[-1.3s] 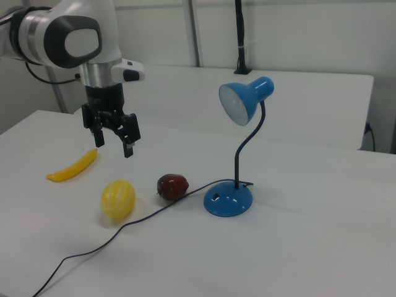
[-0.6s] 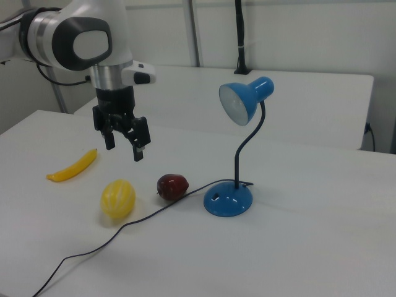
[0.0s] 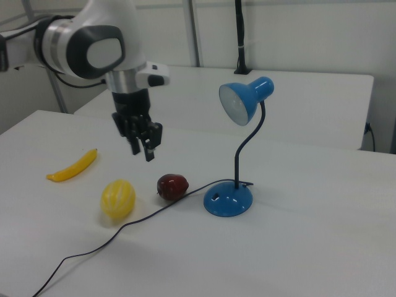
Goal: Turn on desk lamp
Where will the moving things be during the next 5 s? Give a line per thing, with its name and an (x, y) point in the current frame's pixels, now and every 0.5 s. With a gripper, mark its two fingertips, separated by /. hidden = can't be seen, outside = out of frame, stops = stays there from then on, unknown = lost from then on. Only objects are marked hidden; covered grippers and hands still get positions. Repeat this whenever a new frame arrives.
gripper: (151, 159)/(137, 153) (178, 166)/(178, 166) (210, 176)/(210, 175) (214, 182)/(214, 181) (217, 188)/(217, 188) (217, 194)/(217, 193) (219, 195)/(218, 195) (218, 195)/(218, 195) (217, 187)/(217, 186) (184, 173)/(184, 173) (121, 158)/(121, 158)

